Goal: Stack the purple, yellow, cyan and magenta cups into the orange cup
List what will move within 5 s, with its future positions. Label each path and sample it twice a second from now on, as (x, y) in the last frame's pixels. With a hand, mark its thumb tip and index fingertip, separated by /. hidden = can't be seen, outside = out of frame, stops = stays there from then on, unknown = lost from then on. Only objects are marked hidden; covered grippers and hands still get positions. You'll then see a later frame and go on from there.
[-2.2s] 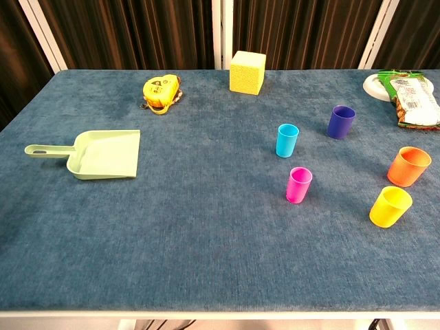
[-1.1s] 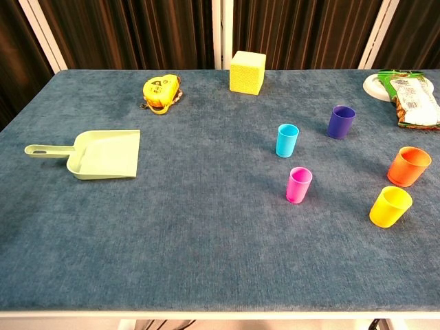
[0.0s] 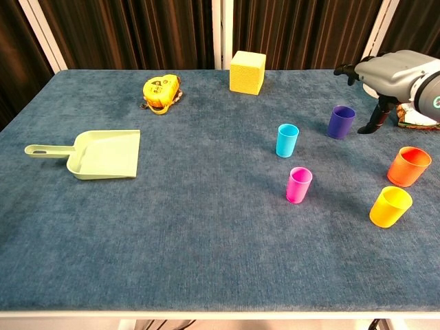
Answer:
purple cup: (341, 122) (341, 122) (341, 122) (342, 122) (383, 105) (419, 109) (428, 137) (420, 152) (410, 166) stops
right robot hand: (359, 131)/(349, 84) (342, 132)/(326, 95) (341, 131)/(331, 107) (339, 131)/(334, 109) (382, 115)/(373, 92) (422, 120)/(409, 97) (433, 149)/(418, 127) (431, 154)/(411, 130) (429, 167)/(396, 134) (426, 199)/(386, 160) (414, 219)/(377, 183)

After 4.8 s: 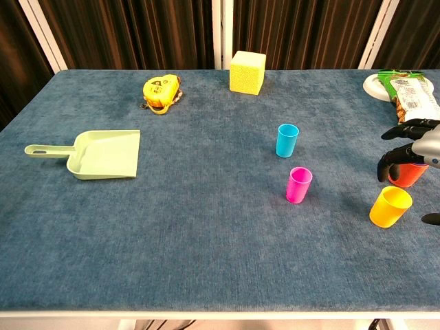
yellow cup: (390, 207) (390, 207) (395, 190) (423, 137) (421, 148) (410, 164) (410, 164) hidden hidden (410, 164) (410, 164)
cyan cup: (287, 140) (287, 140) (287, 140) (287, 140) (287, 140) (287, 140) (287, 140) (287, 140) (290, 136) (298, 122) (362, 105)
right robot hand: (422, 219)/(382, 180) (401, 221)/(371, 188) (402, 201)/(385, 179) (434, 146)/(420, 123) (435, 154)/(419, 128) (423, 153)/(395, 112) (354, 140)/(330, 101) (307, 147)/(290, 114) (291, 145)/(279, 120) (299, 128)/(291, 107) (363, 111)/(355, 89)

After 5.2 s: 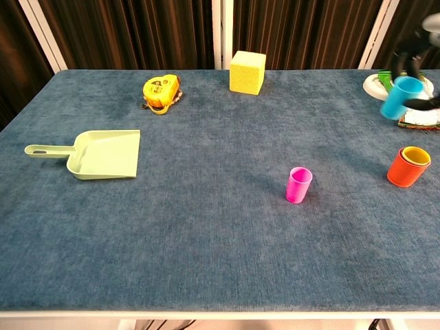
cyan cup: (401, 98) (422, 126) (423, 143) (417, 152) (411, 162) hidden hidden hidden (411, 162) stops
magenta cup: (298, 185) (298, 185) (298, 185) (298, 185) (298, 185) (298, 185) (298, 185) (300, 183) (329, 148) (396, 126) (423, 136)
right robot hand: (404, 103)/(395, 80) (424, 131)/(414, 110) (426, 148)/(413, 129) (400, 163)/(379, 137) (369, 179)/(339, 144) (320, 194)/(294, 161) (302, 193)/(284, 170) (299, 190)/(290, 173) (328, 155)/(319, 137) (395, 131)/(387, 114) (423, 139)/(416, 123)

